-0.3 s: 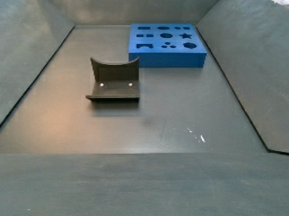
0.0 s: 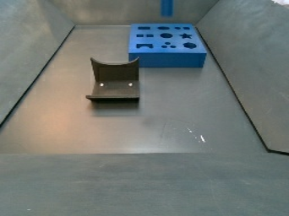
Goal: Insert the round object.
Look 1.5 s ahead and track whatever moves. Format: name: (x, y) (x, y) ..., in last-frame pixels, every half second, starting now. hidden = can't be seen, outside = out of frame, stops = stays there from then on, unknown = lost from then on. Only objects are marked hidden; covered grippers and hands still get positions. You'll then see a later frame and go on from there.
blue round peg: (167, 8) (164, 15) (165, 18) (169, 19)

